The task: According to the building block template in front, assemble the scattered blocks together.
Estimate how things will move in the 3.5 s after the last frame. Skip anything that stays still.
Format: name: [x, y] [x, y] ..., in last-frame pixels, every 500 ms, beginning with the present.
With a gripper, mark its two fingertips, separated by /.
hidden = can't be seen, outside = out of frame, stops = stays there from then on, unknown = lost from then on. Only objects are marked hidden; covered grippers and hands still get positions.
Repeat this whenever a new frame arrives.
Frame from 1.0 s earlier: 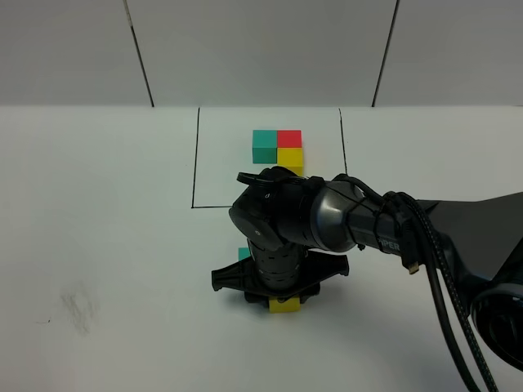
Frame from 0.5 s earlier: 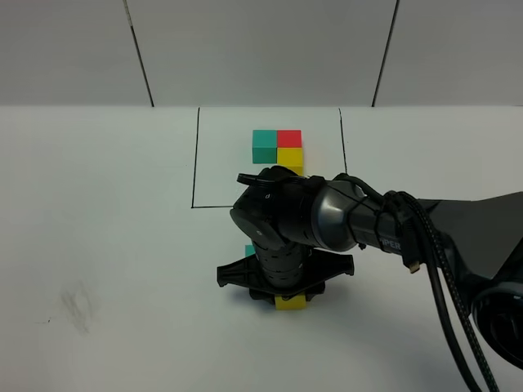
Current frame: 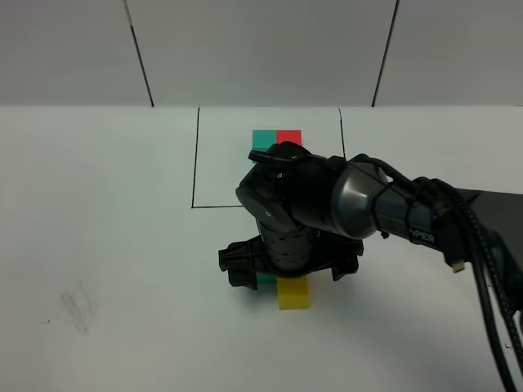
black robot gripper: [253, 287]/[336, 278] [315, 215]/[373, 197] outside outside outside outside outside outside

